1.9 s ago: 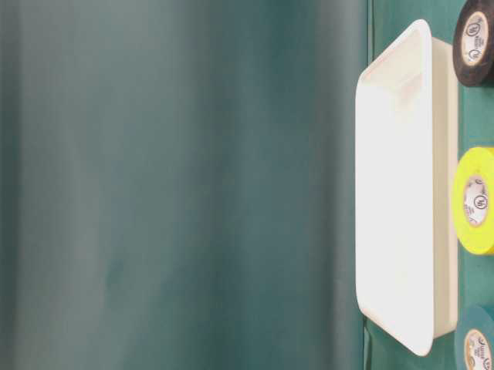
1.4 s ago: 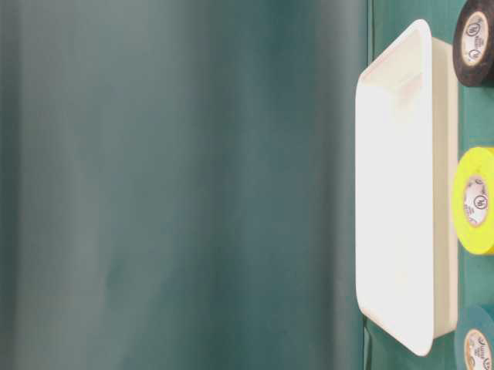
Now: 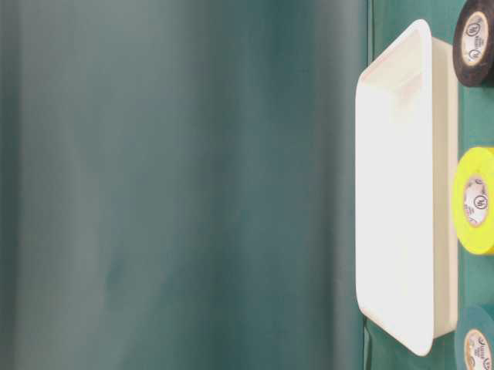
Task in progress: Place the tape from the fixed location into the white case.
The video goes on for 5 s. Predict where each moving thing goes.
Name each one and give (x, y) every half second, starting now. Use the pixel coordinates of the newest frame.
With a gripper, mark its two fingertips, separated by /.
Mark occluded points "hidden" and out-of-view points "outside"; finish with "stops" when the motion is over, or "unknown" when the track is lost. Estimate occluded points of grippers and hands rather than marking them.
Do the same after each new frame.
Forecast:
black robot gripper: outside outside outside (57, 256)/(100, 229) (100, 220)/(134, 202) (144, 184)/(169, 174) (183, 197)/(200, 185) (204, 224)/(217, 207) (203, 222)/(215, 205) (205, 220)/(217, 203) (238, 220)/(241, 204)

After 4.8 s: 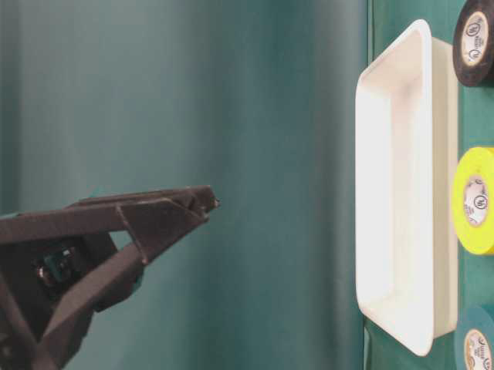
black robot gripper: (207, 219)/(218, 203) (335, 223)/(313, 205) (450, 227)/(398, 206) outside outside outside outside outside outside outside outside

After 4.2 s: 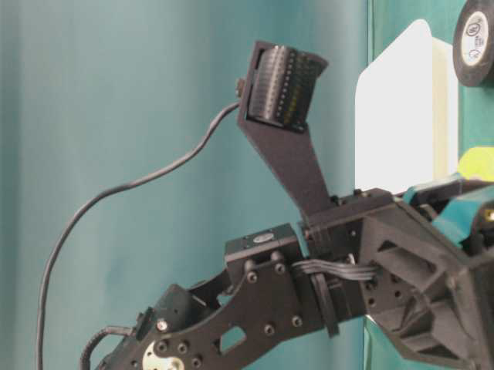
red tape roll: hidden hidden hidden (210, 240) (135, 264) (136, 262) (141, 252) (146, 242) (152, 239) (158, 237) (164, 235)
black robot gripper: outside outside outside (230, 259)/(229, 238) (145, 289)/(145, 263) (146, 286)/(146, 261) (151, 271)/(153, 250) (156, 255)/(159, 240) (162, 247)/(163, 236) (168, 240)/(167, 234) (175, 233)/(171, 232)

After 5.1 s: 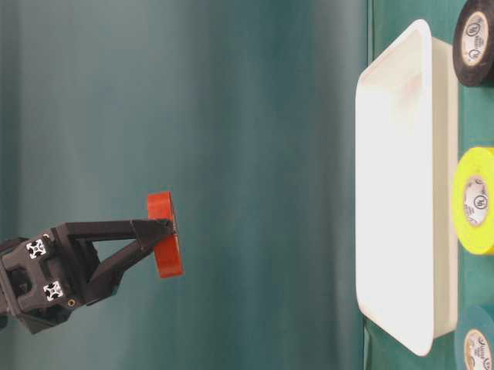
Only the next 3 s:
red tape roll: (165, 234) (196, 229) (227, 225) (330, 223) (380, 219) (401, 222) (400, 220)
black robot gripper: (176, 232)/(171, 231) (208, 226)/(203, 226) (240, 221)/(235, 221) (351, 218)/(341, 218) (403, 212)/(390, 213) (425, 215)/(410, 216) (425, 212)/(410, 214)

